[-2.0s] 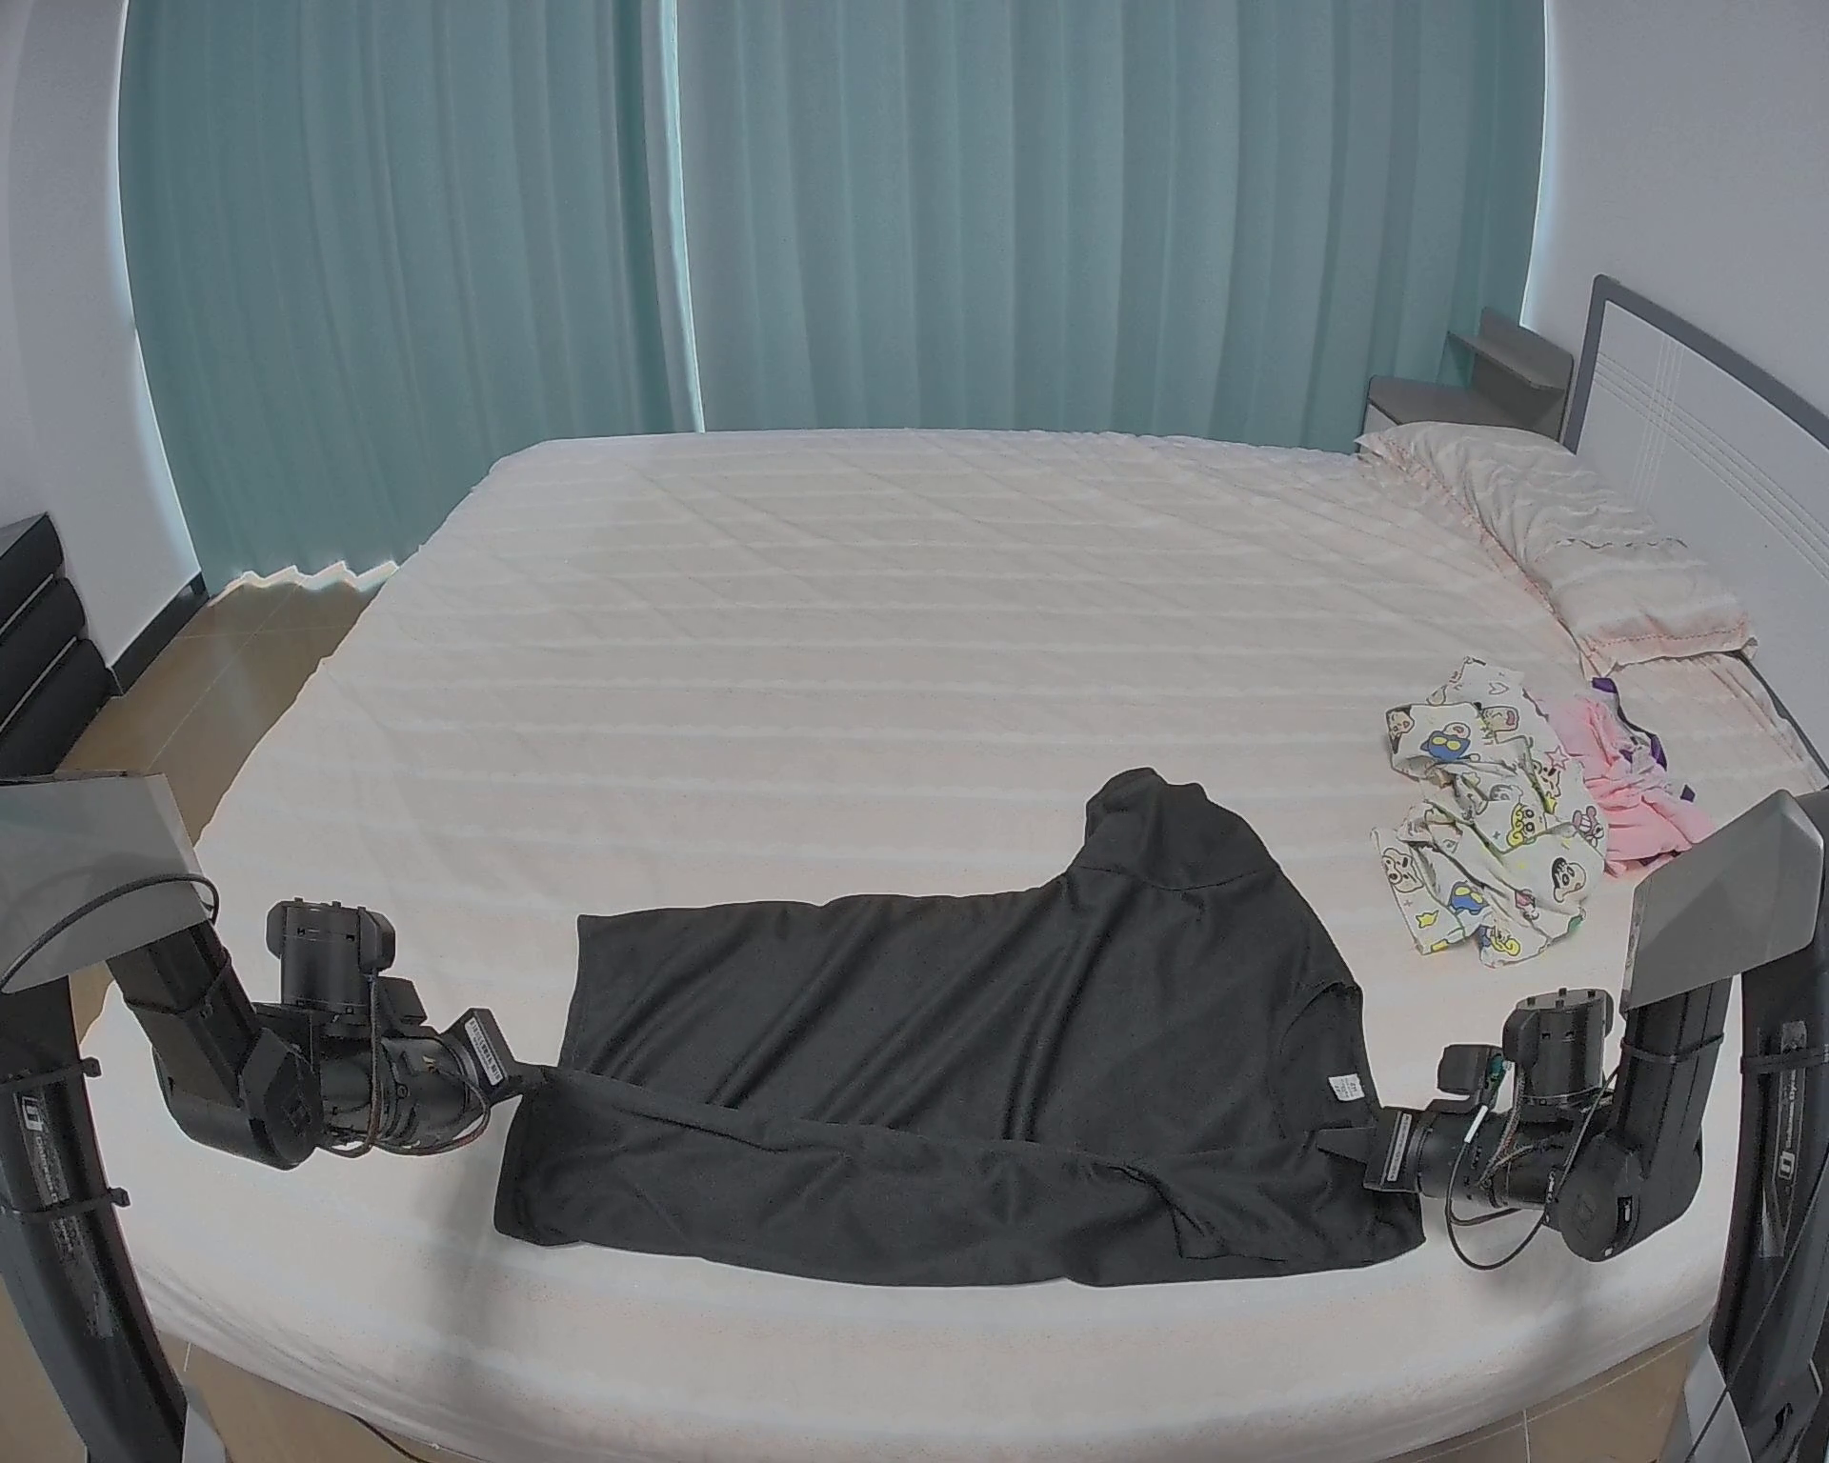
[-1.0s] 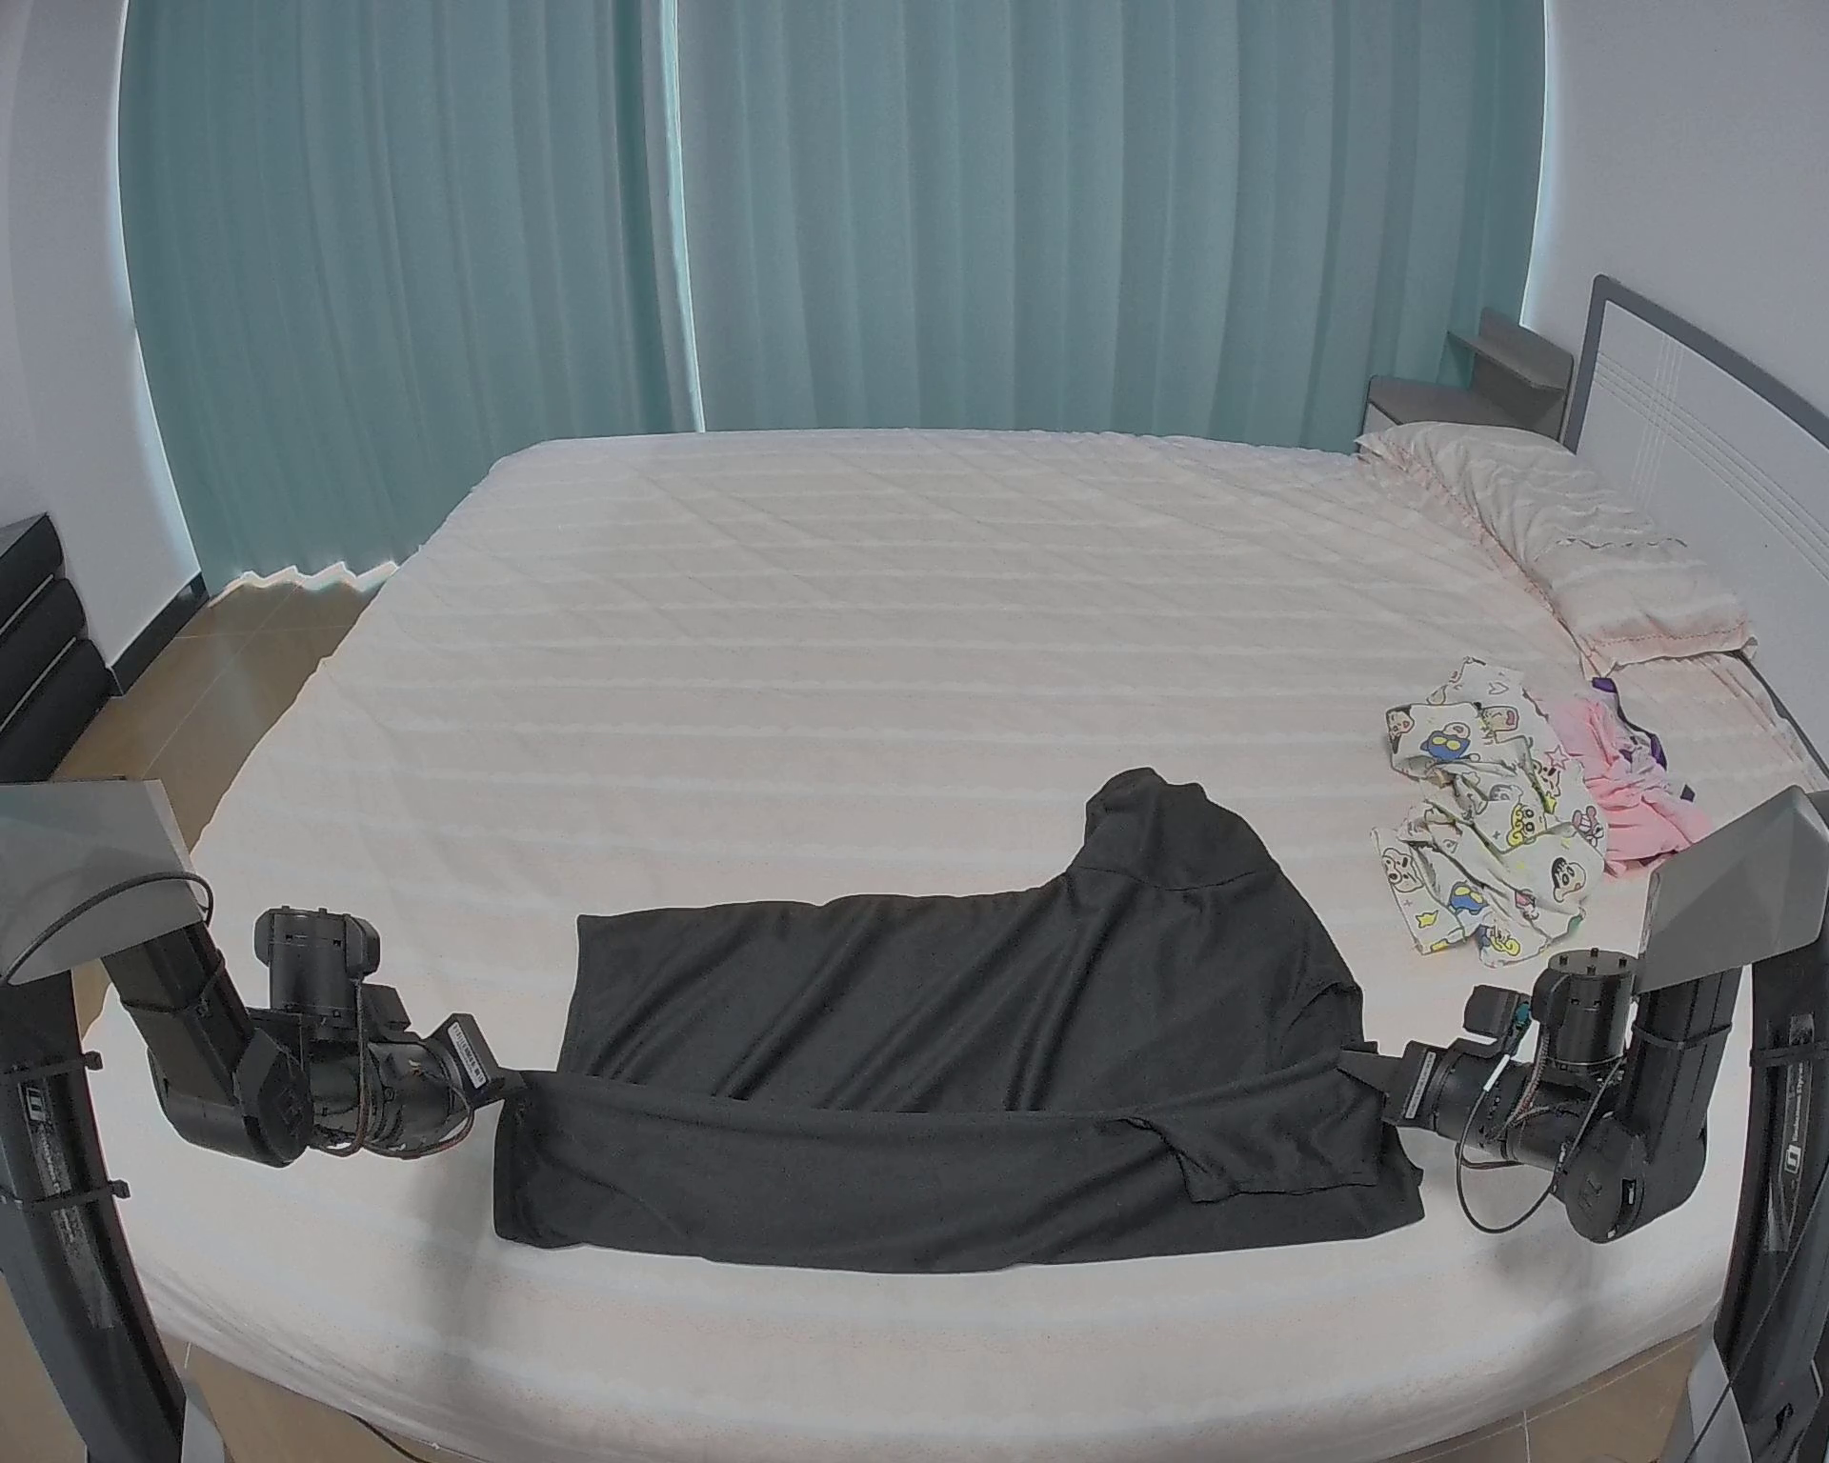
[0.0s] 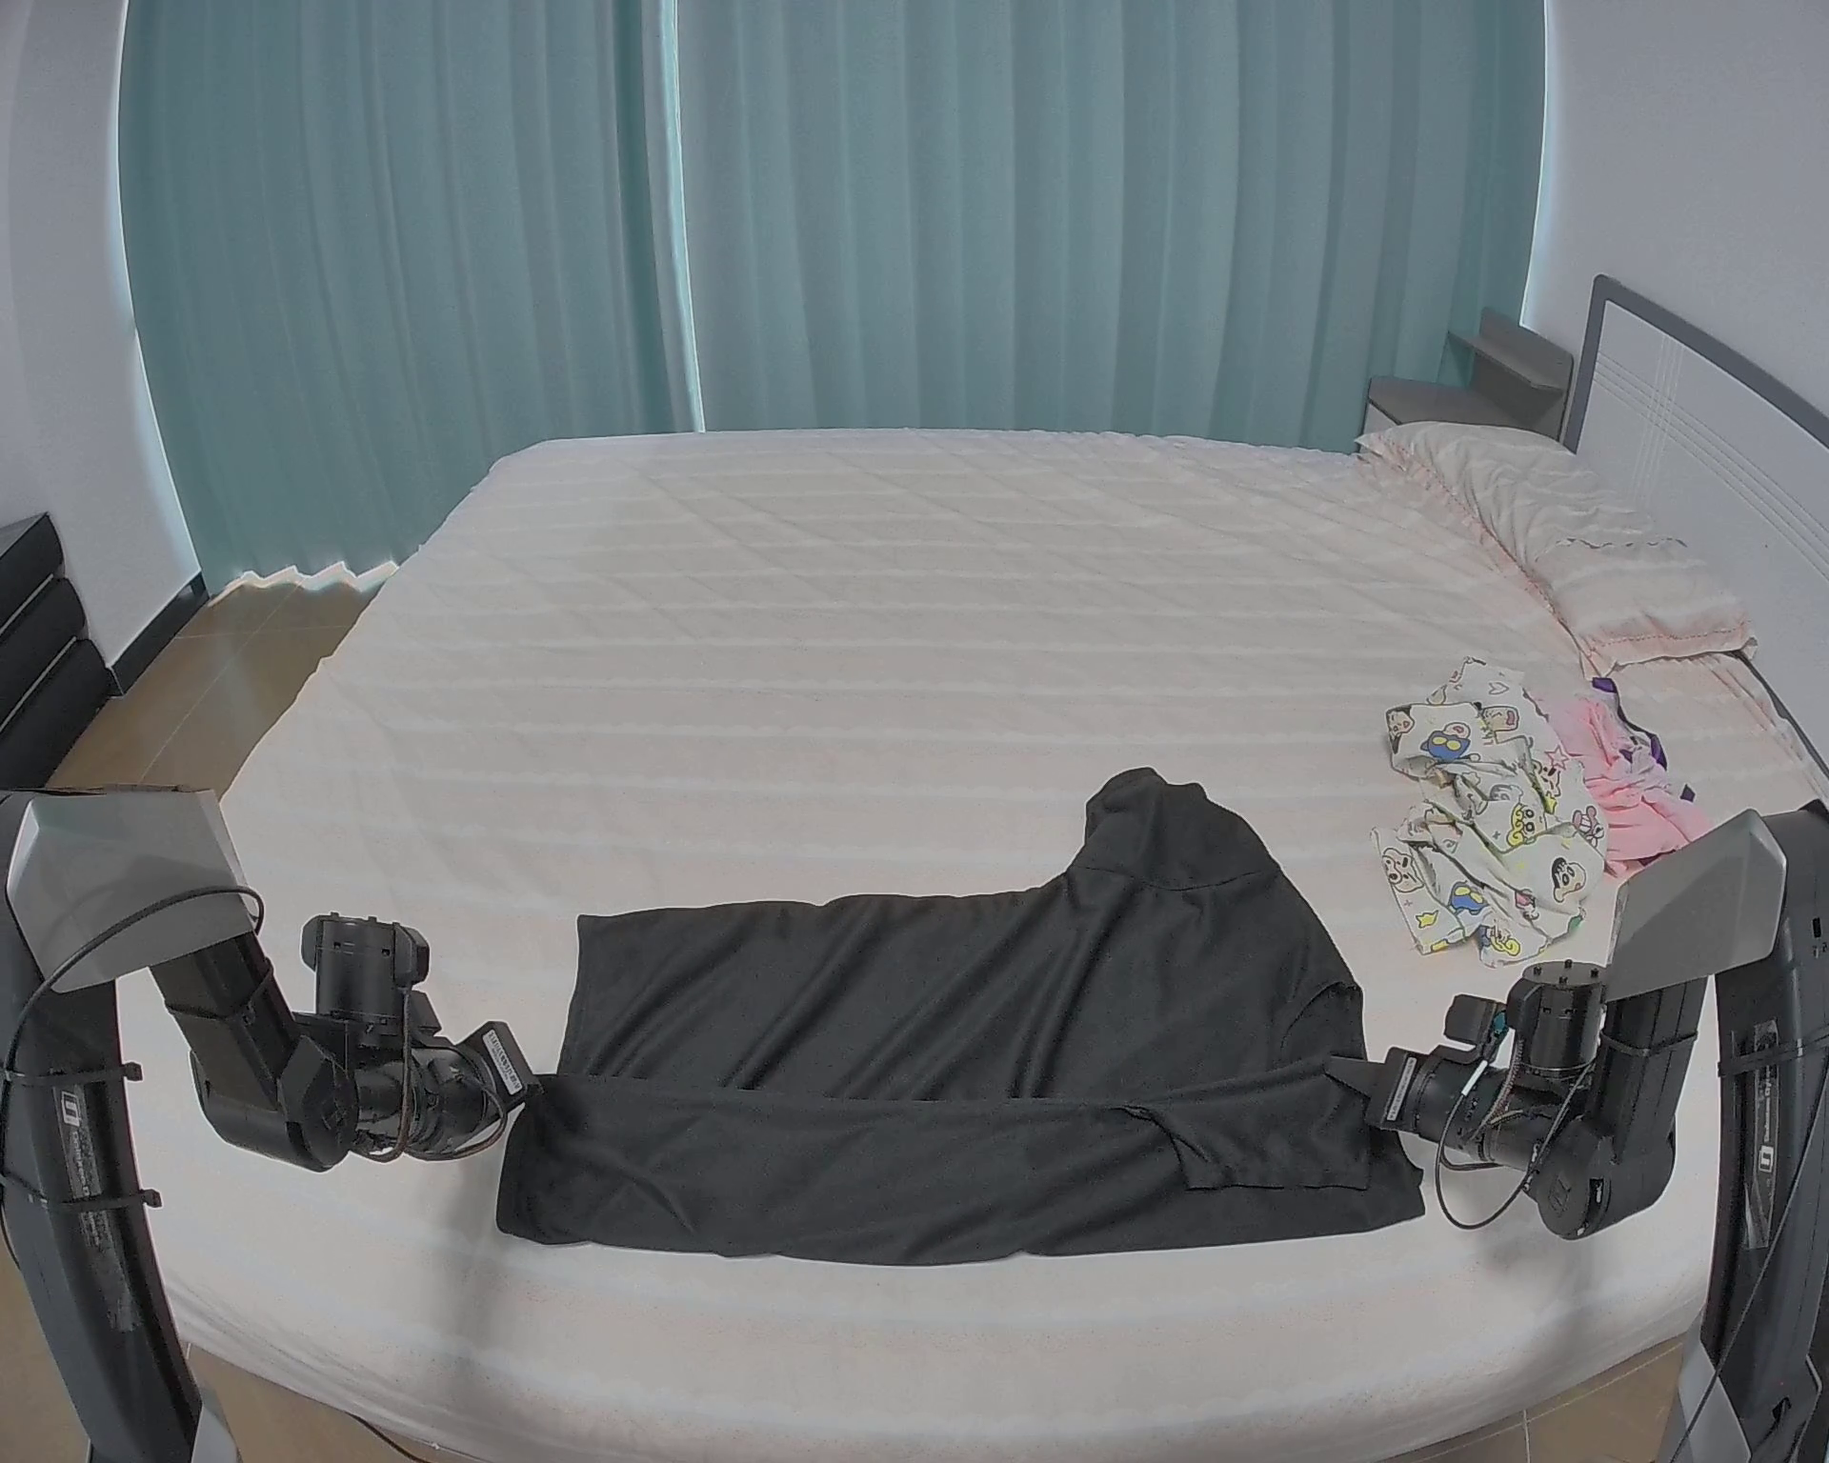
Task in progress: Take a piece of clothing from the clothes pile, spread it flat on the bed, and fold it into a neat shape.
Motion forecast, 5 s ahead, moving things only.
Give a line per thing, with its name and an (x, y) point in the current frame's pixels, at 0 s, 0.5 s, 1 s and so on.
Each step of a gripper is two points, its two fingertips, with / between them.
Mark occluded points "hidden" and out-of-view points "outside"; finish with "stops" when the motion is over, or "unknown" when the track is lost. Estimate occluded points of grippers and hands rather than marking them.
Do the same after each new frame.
black T-shirt: (986, 1060) (986, 1060) (986, 1060) (989, 1092) (989, 1098) stops
robot's left gripper: (531, 1089)/(536, 1086) (500, 1116)/(577, 1066) (477, 1096)/(559, 1029) (471, 1075)/(547, 999) (487, 998)/(556, 917) (534, 979)/(615, 921) (594, 956)/(608, 946) (561, 897)/(566, 894) (554, 905)/(558, 902) (552, 927)/(556, 923) (553, 930)/(558, 927)
robot's right gripper: (1336, 1060)/(1340, 1060) (1318, 1078)/(1356, 1087) (1342, 1029)/(1399, 1075) (1336, 1033)/(1397, 1078) (1322, 1039)/(1385, 1082) (1319, 1050)/(1383, 1093) (1313, 1059)/(1379, 1102) (1307, 961)/(1373, 1005) (1249, 872)/(1326, 907) (1214, 862)/(1298, 877) (1250, 880)/(1257, 881)

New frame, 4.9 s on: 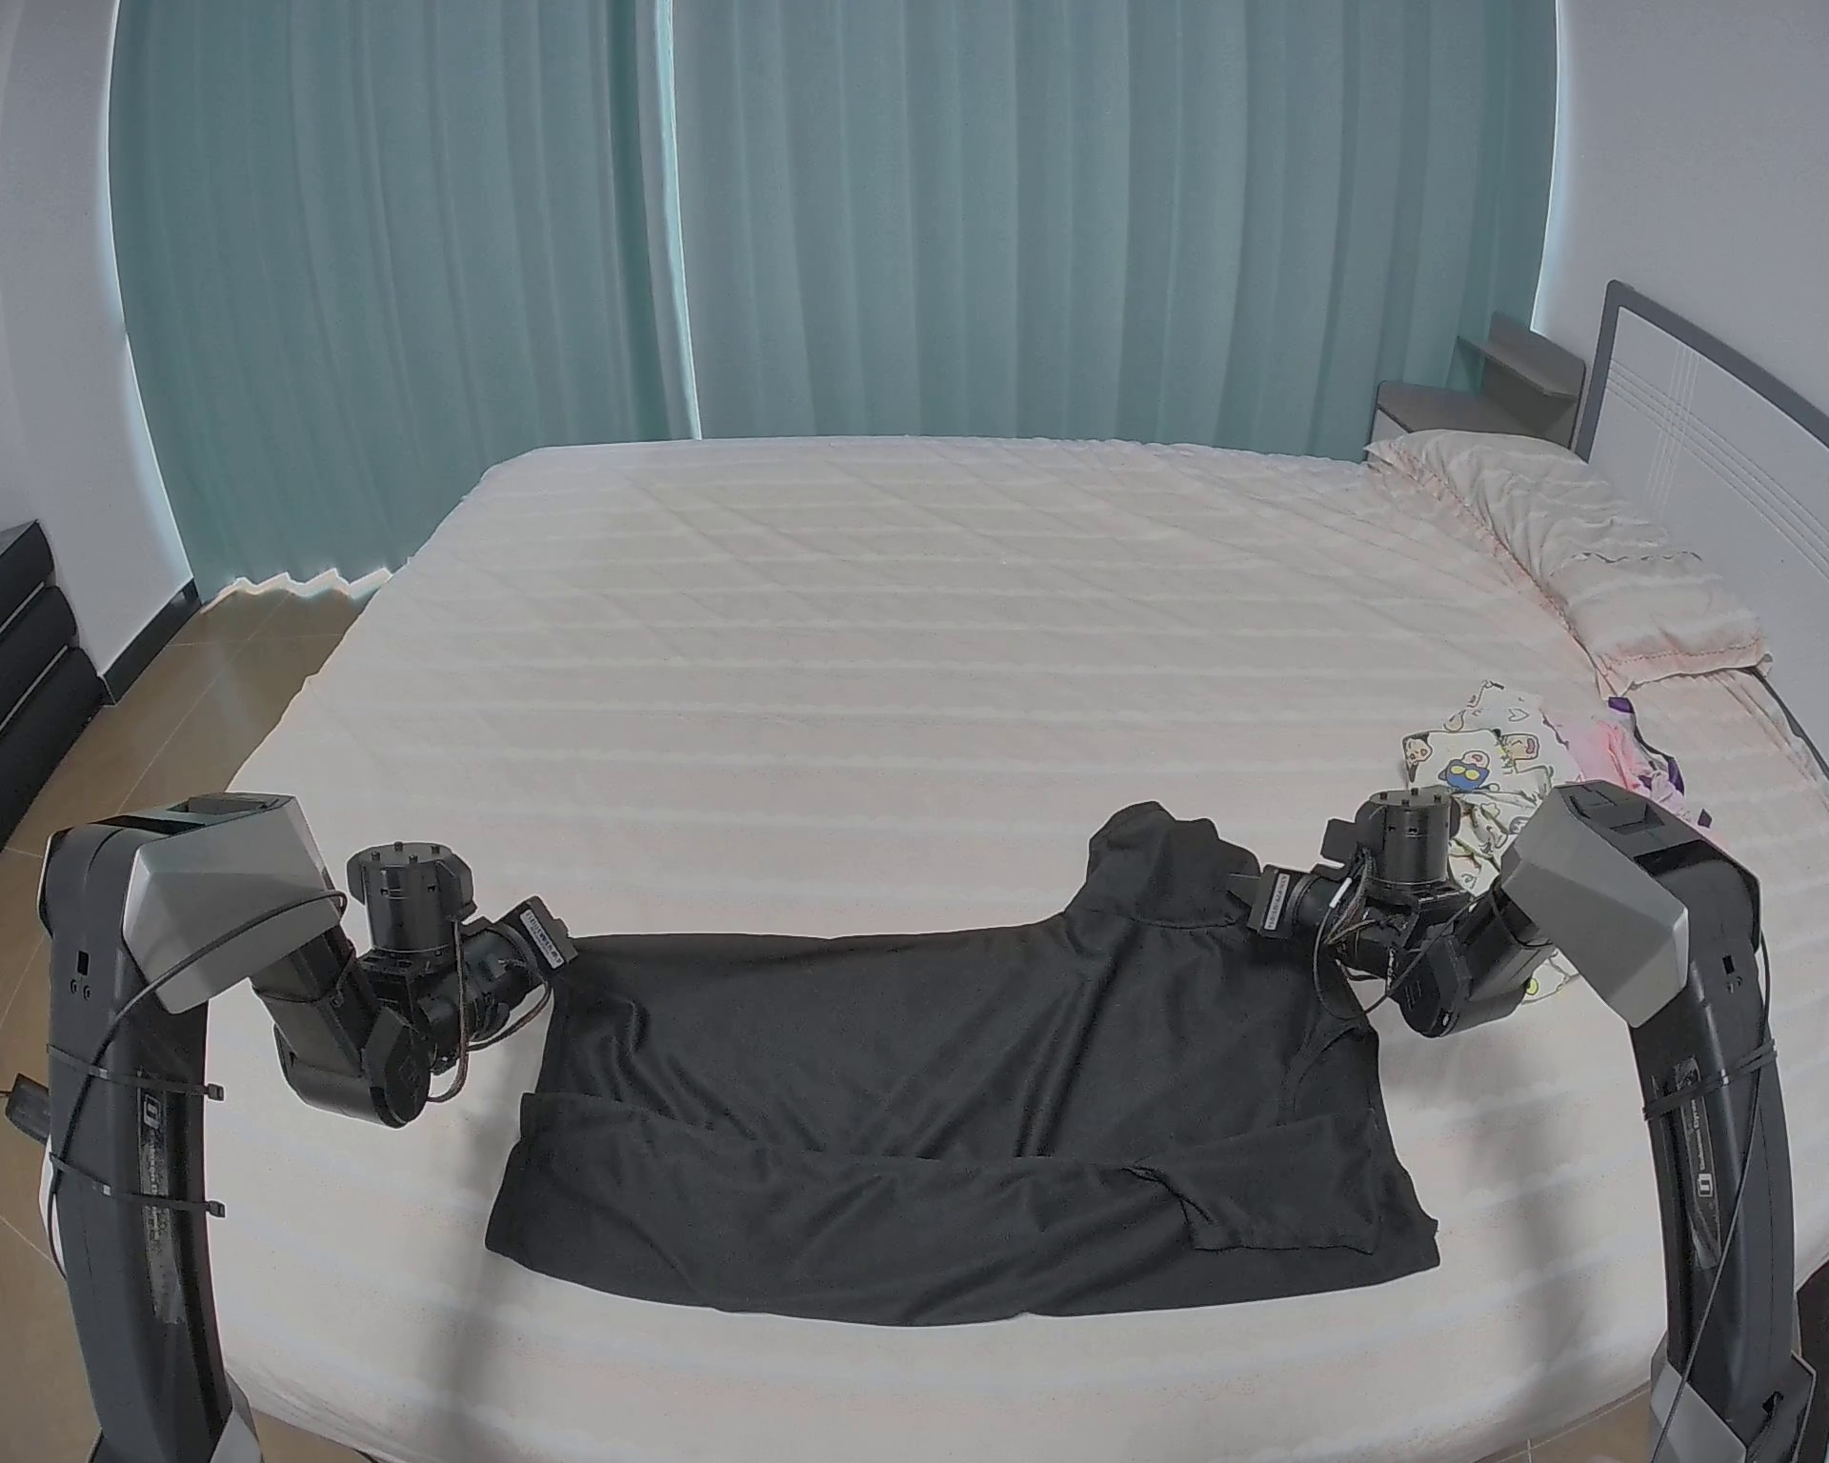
black T-shirt: (977, 1106) (976, 1098) (970, 1090) (965, 1096) (957, 1097) (940, 1084) (940, 1100) (955, 1140) stops
robot's left gripper: (553, 931)/(558, 928) (541, 912)/(546, 908) (529, 895)/(533, 892) (520, 893)/(525, 889) (514, 879)/(519, 876) (483, 869)/(488, 865) (475, 901)/(480, 898) (472, 985)/(477, 983) (484, 1079)/(499, 1075) (436, 1110)/(522, 1074) (412, 1052)/(452, 958)
robot's right gripper: (1235, 878)/(1261, 883) (1270, 848)/(1275, 849) (1279, 827)/(1284, 829) (1293, 851)/(1298, 853) (1312, 878)/(1317, 879) (1316, 849)/(1321, 851) (1331, 889)/(1336, 890) (1342, 994)/(1348, 995) (1325, 1089)/(1352, 1092) (1322, 1056)/(1402, 1072) (1306, 988)/(1376, 1023)

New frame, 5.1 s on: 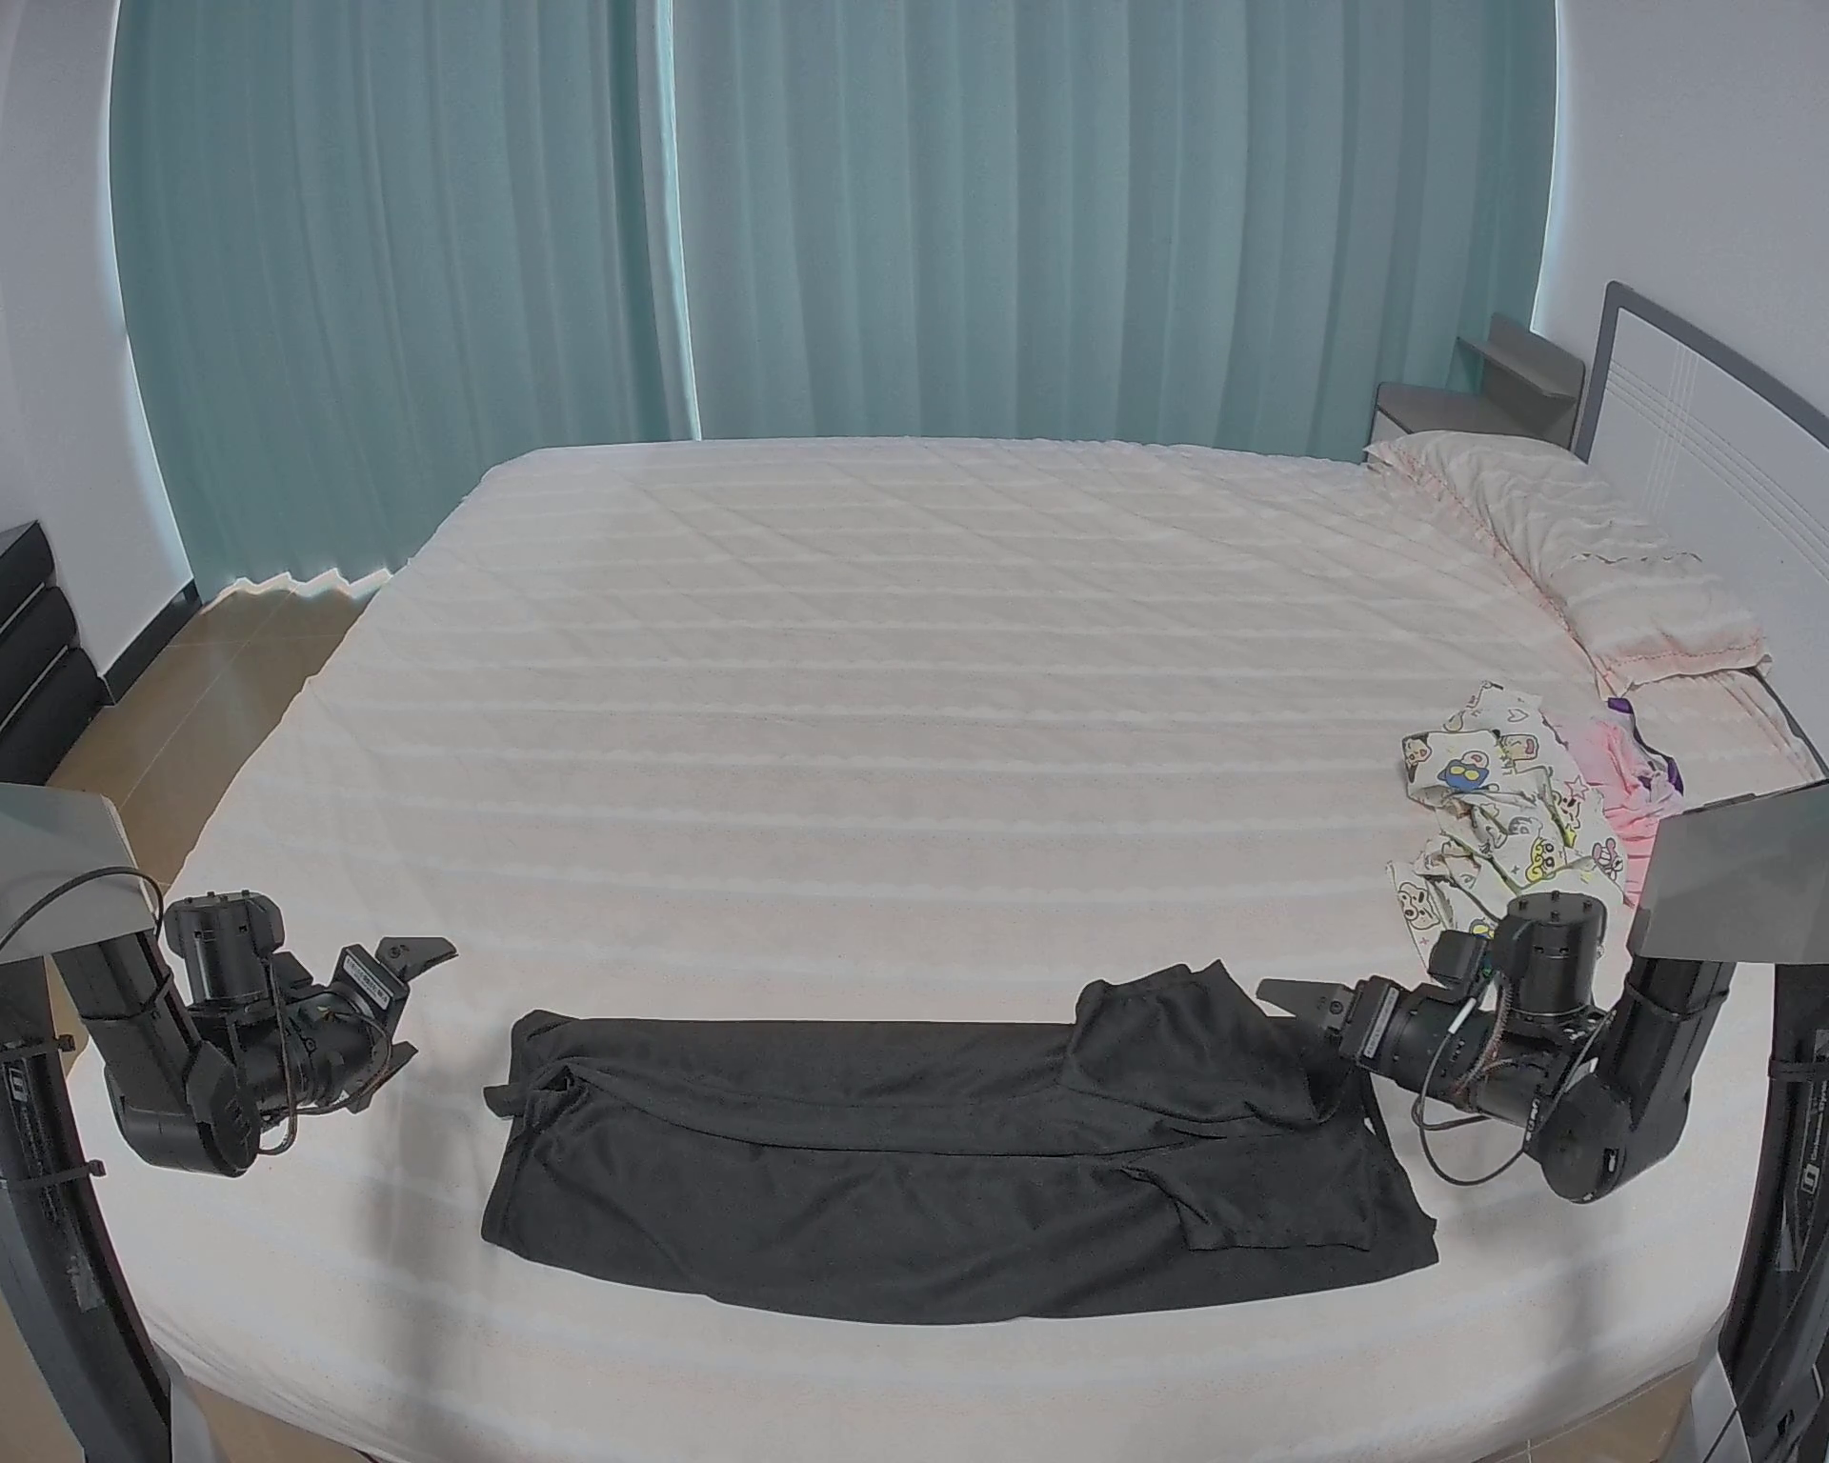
black T-shirt: (963, 1152) (963, 1153) (963, 1154) (963, 1156) (963, 1157) (963, 1157) (963, 1134) (963, 1074) (960, 1023) stops
robot's left gripper: (410, 1046)/(449, 950) (412, 1051)/(449, 956) (414, 1060)/(452, 965) (415, 1064)/(454, 971) (415, 1065)/(455, 972) (419, 1067)/(459, 975) (454, 1089)/(501, 998) (469, 1156)/(537, 1083) (511, 1114)/(588, 1037) (550, 1090)/(566, 1075) (520, 1128)/(526, 1124)
robot's right gripper: (1273, 982)/(1343, 1019) (1223, 998)/(1297, 1036) (1271, 1056)/(1275, 1057) (1315, 1095)/(1320, 1096) (1272, 1082)/(1353, 1098) (1250, 1007)/(1325, 1041) (1291, 992)/(1352, 1052) (1317, 1022)/(1375, 1087) (1314, 1023)/(1372, 1088) (1322, 1010)/(1381, 1075) (1338, 1056)/(1401, 1128)

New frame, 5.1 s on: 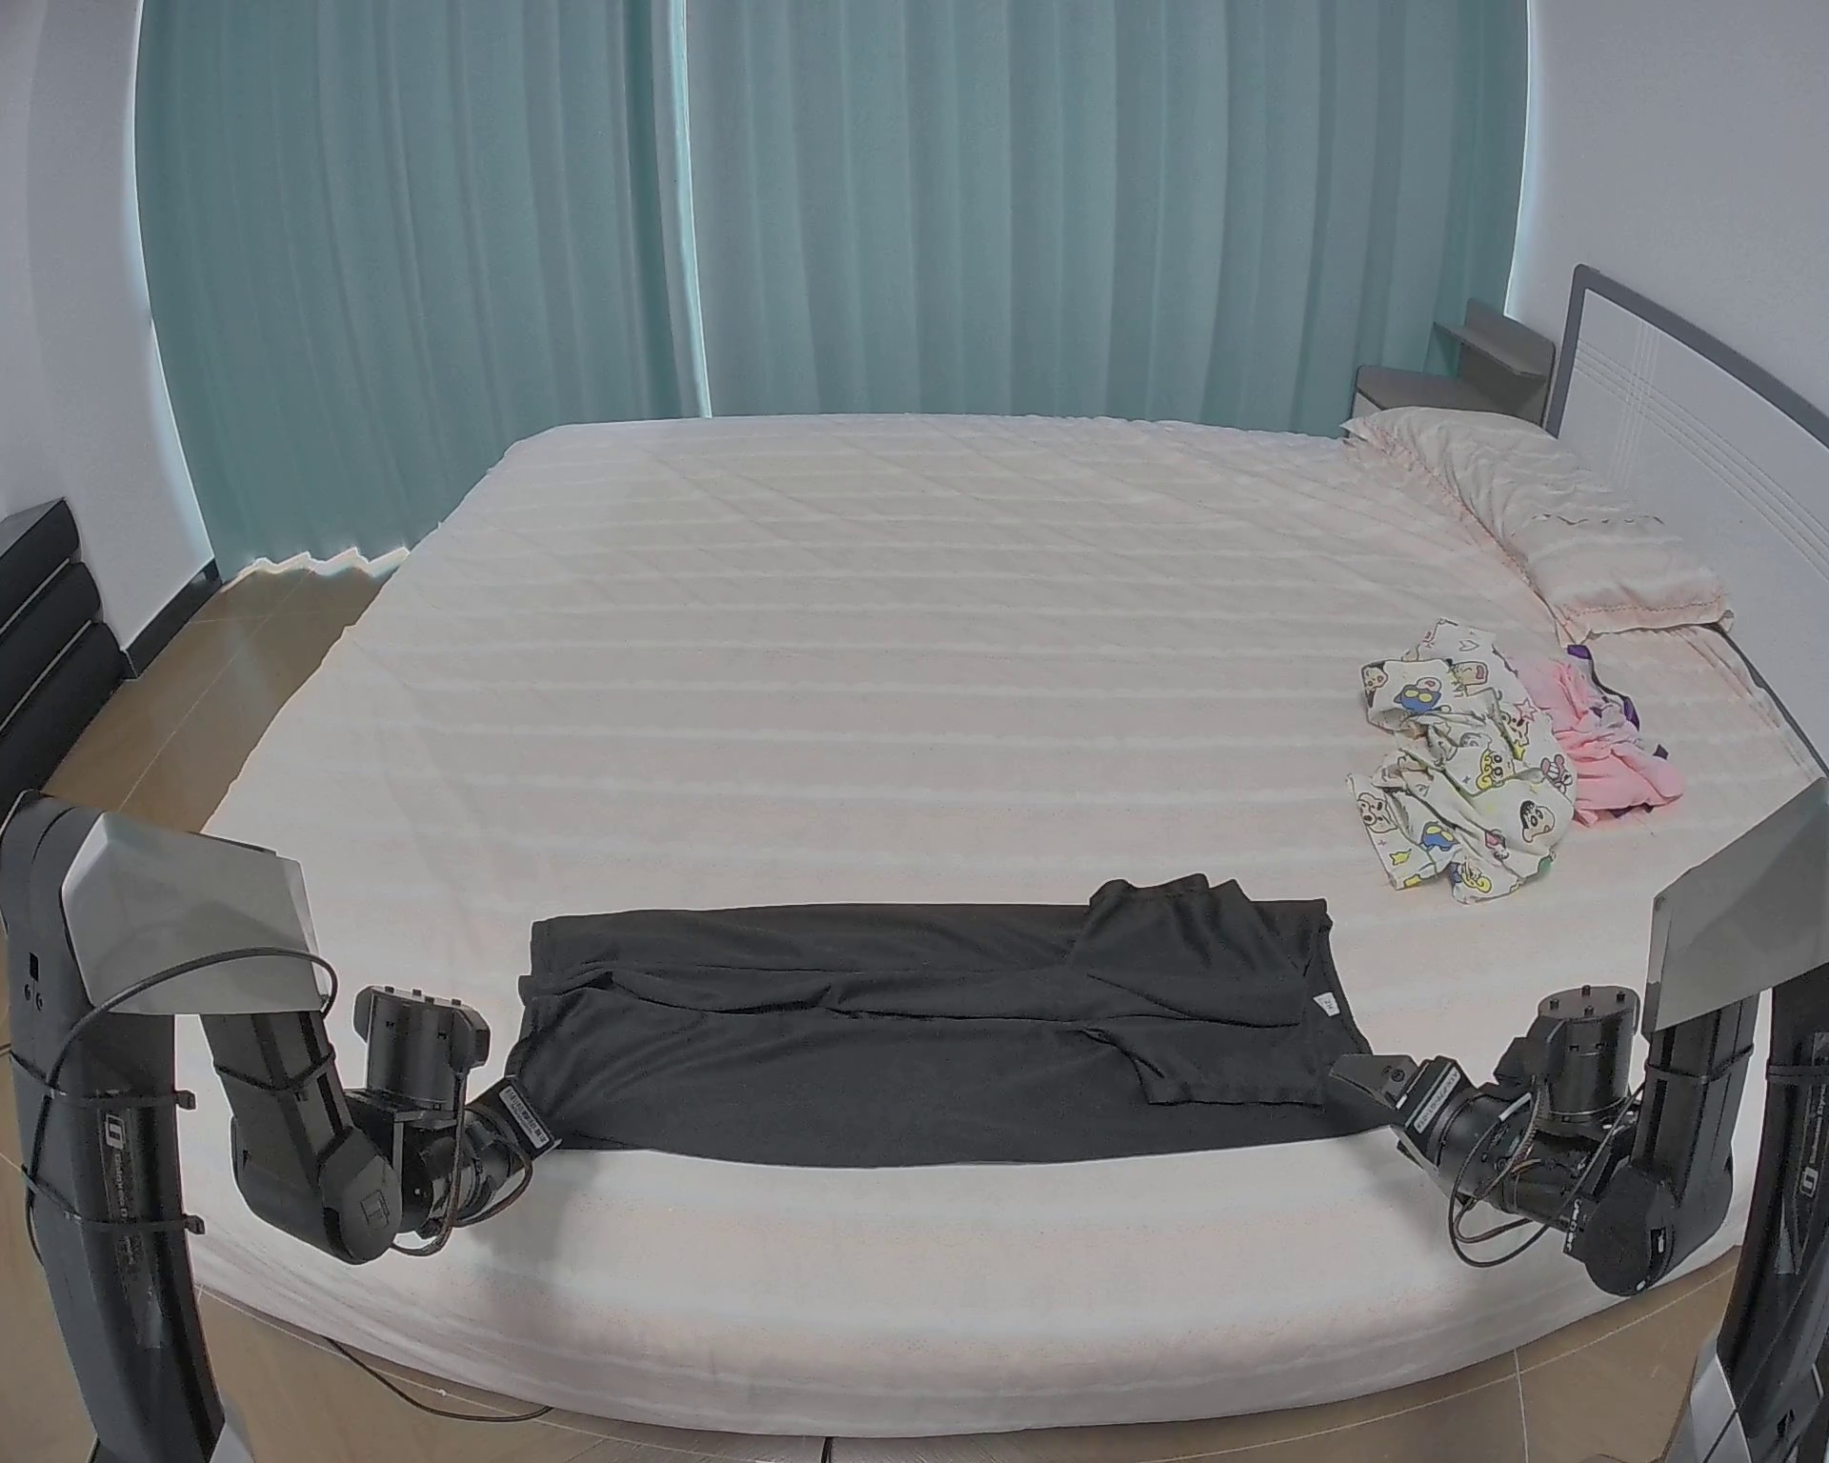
black T-shirt: (952, 1026) (949, 1029) (949, 1029) (947, 1029) (939, 1042) (928, 1082) (924, 1098) stops
robot's left gripper: (516, 1135)/(521, 1131) (508, 1146)/(513, 1142) (504, 1141)/(510, 1137) (504, 1142)/(509, 1138) (490, 1154)/(496, 1151) (465, 1191)/(471, 1189) (427, 1233)/(513, 1197) (369, 1133)/(454, 1067) (412, 1097)/(475, 1005) (439, 1104)/(493, 1001) (441, 1108)/(495, 1006)
robot's right gripper: (1341, 1064)/(1402, 1139) (1324, 1089)/(1385, 1169) (1269, 1068)/(1336, 1144) (1302, 1087)/(1306, 1092) (1315, 1109)/(1320, 1115) (1321, 1157)/(1326, 1161) (1291, 1168)/(1346, 1214) (1342, 1071)/(1413, 1139) (1328, 1090)/(1392, 1163) (1247, 1140)/(1320, 1210) (1271, 1155)/(1279, 1162)

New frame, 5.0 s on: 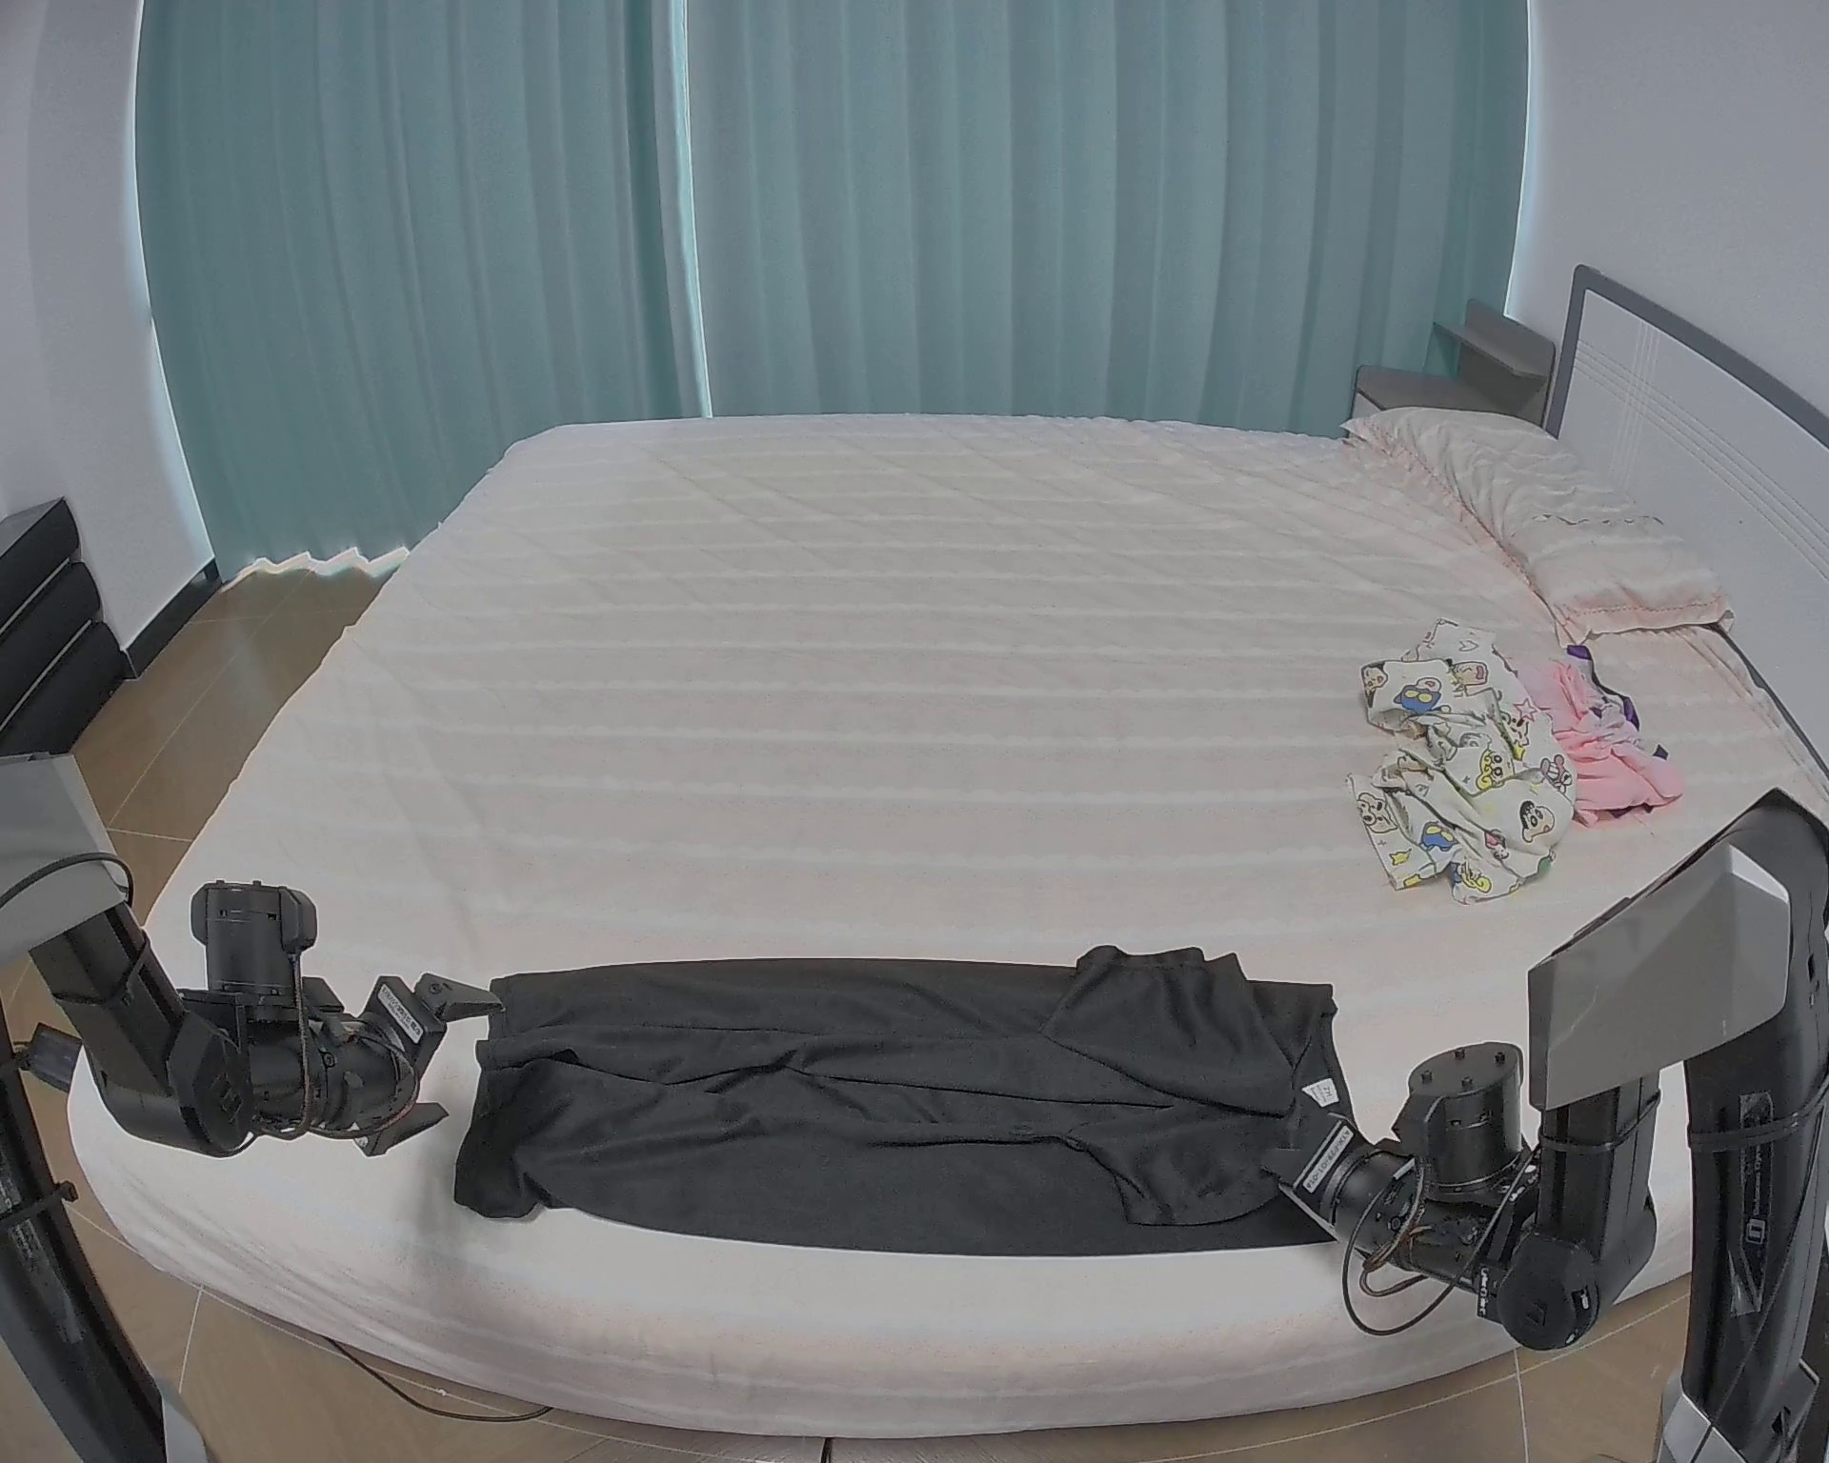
robot's right gripper: (1271, 1155)/(1279, 1162) (1292, 1170)/(1296, 1174) (1280, 1130)/(1284, 1134) (1292, 1136)/(1297, 1140) (1274, 1188)/(1329, 1223) (1250, 1117)/(1332, 1172) (1278, 1108)/(1289, 1115) (1296, 1105)/(1312, 1117) (1267, 1063)/(1339, 1121) (1247, 1068)/(1322, 1122) (1264, 1096)/(1298, 1119)

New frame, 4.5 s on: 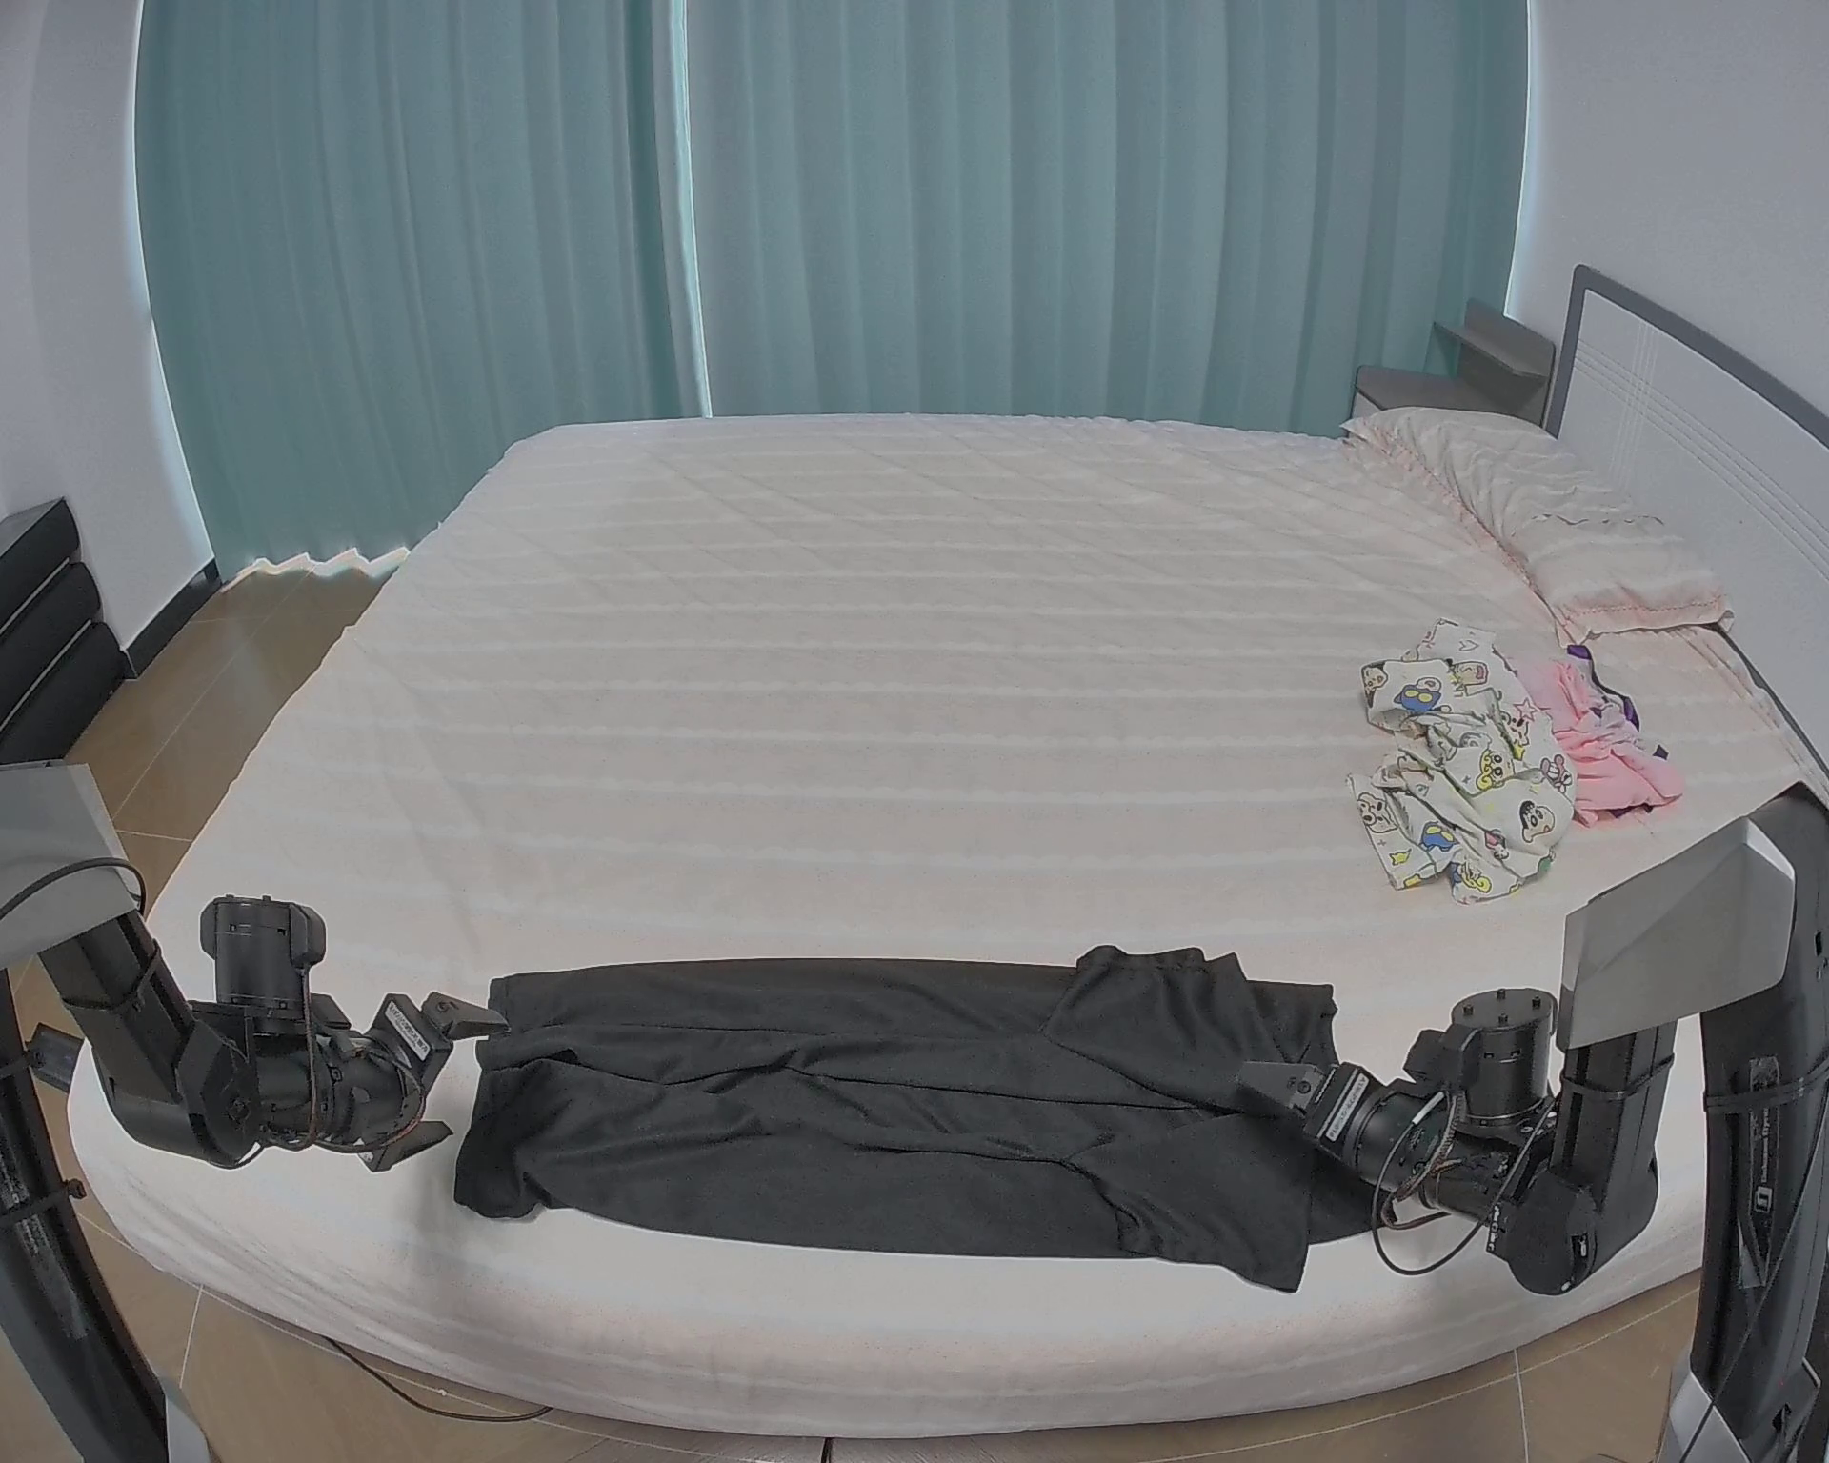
black T-shirt: (929, 1106) (928, 1105) (927, 1104) (926, 1103) (926, 1103) (926, 1103) (920, 1103) (920, 1103) (920, 1108) (920, 1158) (920, 1194)
robot's left gripper: (445, 1126)/(501, 1026) (446, 1126)/(502, 1026) (446, 1129)/(502, 1029) (438, 1172)/(515, 1101) (434, 1212)/(522, 1162) (469, 1201)/(475, 1199) (438, 1208)/(449, 1204) (382, 1188)/(478, 1144) (359, 1106)/(432, 1031) (380, 1097)/(444, 1013) (450, 1129)/(522, 1054)
robot's right gripper: (1247, 1068)/(1322, 1122) (1264, 1096)/(1298, 1119) (1310, 1081)/(1314, 1085) (1290, 1039)/(1347, 1092) (1302, 1031)/(1365, 1093) (1310, 1042)/(1373, 1105) stops

